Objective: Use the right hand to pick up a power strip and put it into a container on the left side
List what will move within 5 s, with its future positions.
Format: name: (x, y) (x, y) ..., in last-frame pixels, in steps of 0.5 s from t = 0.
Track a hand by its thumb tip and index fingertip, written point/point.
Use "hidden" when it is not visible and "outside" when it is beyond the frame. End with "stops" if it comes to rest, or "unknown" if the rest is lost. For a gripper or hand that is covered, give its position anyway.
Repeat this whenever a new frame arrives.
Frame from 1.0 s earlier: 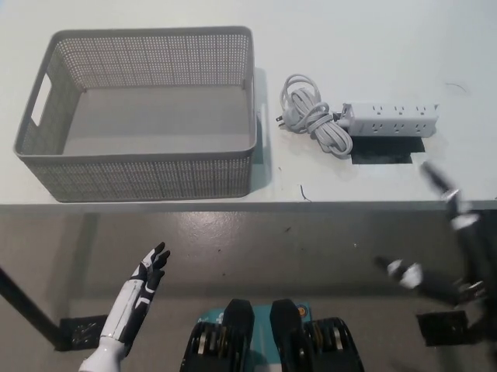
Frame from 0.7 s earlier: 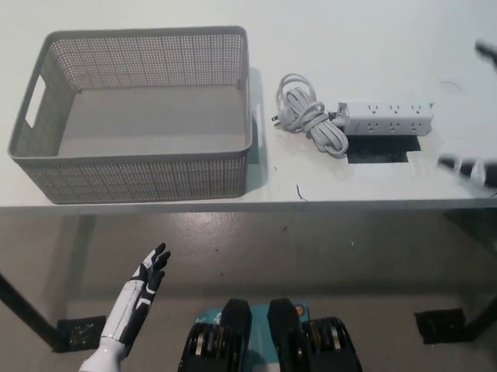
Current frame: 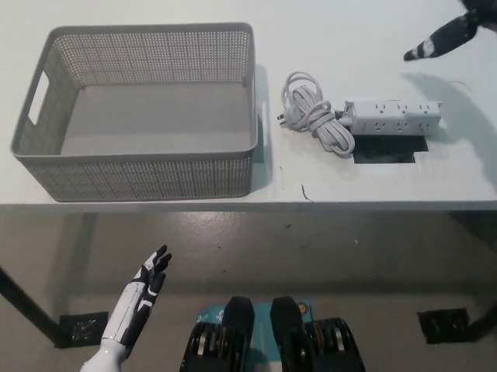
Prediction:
white power strip with bundled cord: (358, 119) (358, 119) (358, 119) (359, 121) (357, 122) (356, 105) (359, 81) (341, 59) (285, 12) (201, 8) (166, 92)
left robot hand: (163, 274)/(165, 246) (171, 276)/(174, 248) (172, 281)/(177, 247) (172, 285)/(180, 249) (175, 287)/(182, 250) (194, 289)/(185, 246) (198, 284)/(187, 241) (197, 286)/(187, 243) (199, 287)/(189, 243) (203, 287)/(198, 244) (208, 285)/(204, 242)
right robot hand: (405, 58)/(443, 0) (381, 97)/(373, 33) (358, 128)/(347, 73) (390, 158)/(380, 101) (392, 158)/(391, 104) (385, 137)/(393, 95) (369, 110)/(393, 86) (333, 71)/(367, 65) (277, 16)/(310, 11) (196, 24)/(231, 0) (172, 82)/(178, 37)

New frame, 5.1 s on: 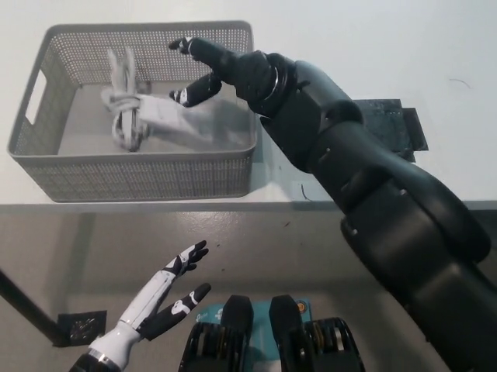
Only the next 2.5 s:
left robot hand: (209, 284)/(205, 241) (212, 282)/(210, 239) (208, 281)/(211, 242) (204, 284)/(213, 251) (204, 301)/(213, 268) (201, 300)/(211, 267)
right robot hand: (171, 95)/(169, 46) (182, 94)/(179, 22) (247, 19)/(278, 0) (329, 87)/(367, 42) (335, 303)/(352, 224) (332, 341)/(329, 281)

